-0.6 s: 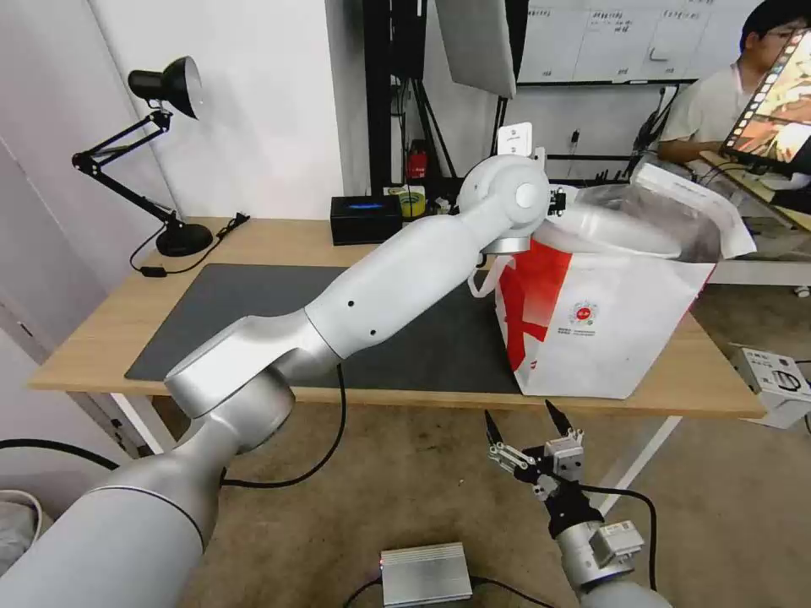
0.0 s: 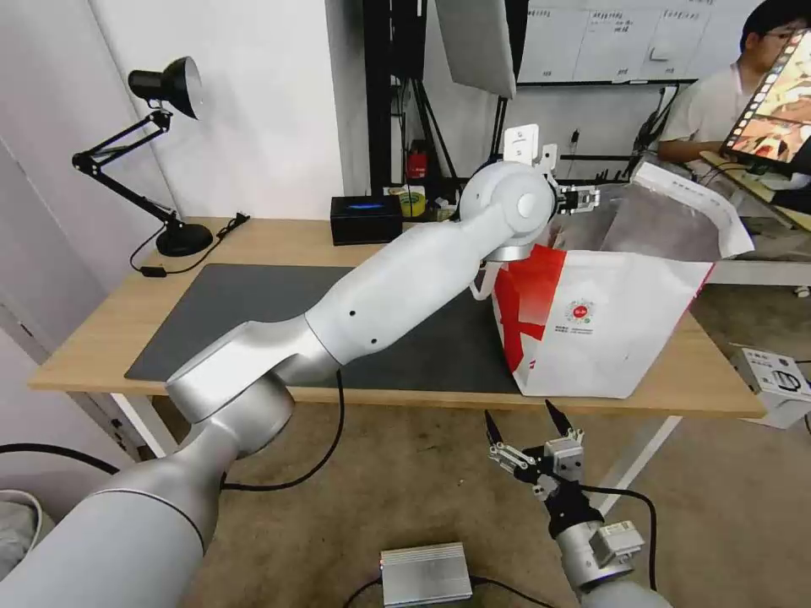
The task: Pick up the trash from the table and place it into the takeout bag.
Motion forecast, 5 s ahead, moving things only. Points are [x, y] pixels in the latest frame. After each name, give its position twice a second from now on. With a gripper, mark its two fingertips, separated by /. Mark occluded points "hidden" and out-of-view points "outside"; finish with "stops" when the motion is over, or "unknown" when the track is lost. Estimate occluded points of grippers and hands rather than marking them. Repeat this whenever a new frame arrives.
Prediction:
robot's left gripper: [531, 199]/[595, 194] [514, 171]/[572, 179] [434, 185]/[482, 206] [417, 185]/[467, 193] [318, 236]/[365, 250] [267, 276]/[320, 289] [243, 314]/[298, 324] [224, 353]/[283, 362] [208, 369]/[269, 379] [212, 374]/[274, 384] [212, 378]/[274, 389]

